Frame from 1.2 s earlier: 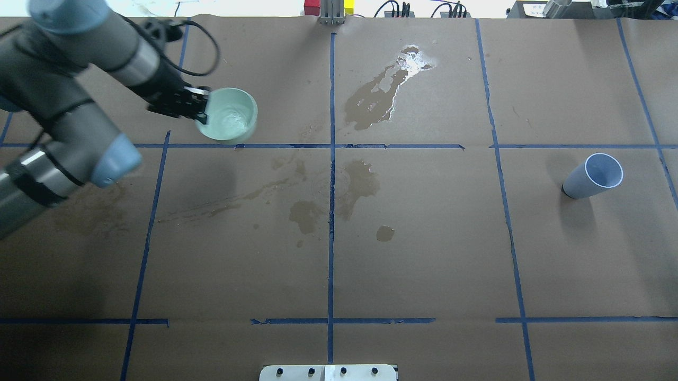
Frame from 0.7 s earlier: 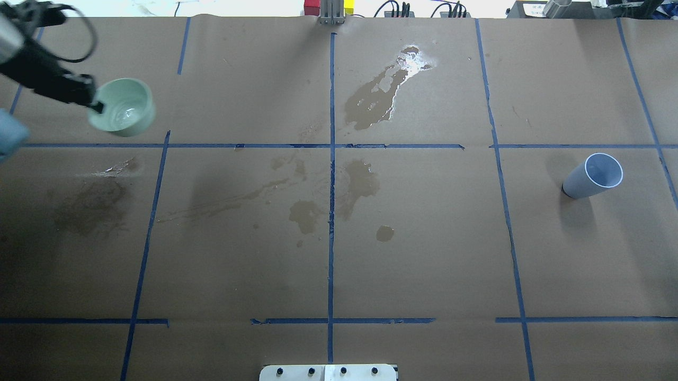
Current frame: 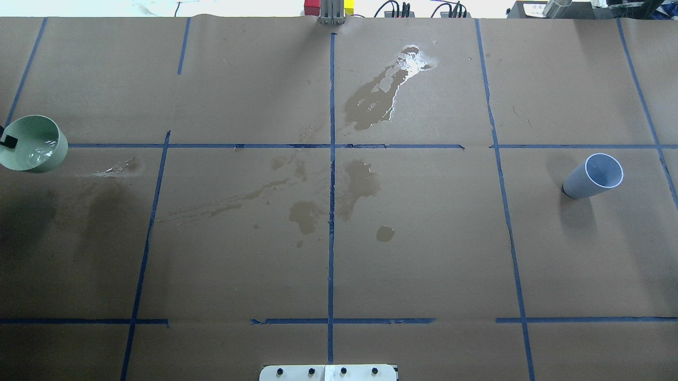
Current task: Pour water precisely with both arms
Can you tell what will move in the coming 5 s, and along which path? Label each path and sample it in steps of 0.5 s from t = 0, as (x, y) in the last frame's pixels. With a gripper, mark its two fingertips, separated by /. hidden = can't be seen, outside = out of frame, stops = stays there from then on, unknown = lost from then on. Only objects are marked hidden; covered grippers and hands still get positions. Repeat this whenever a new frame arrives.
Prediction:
pale green bowl: (33, 144) (62, 167) (75, 177) stops
robot's left gripper: (13, 145)/(14, 145) (38, 165)/(39, 165) (55, 176)/(56, 176) (52, 175)/(64, 175) (24, 161)/(54, 163) outside outside outside outside stops

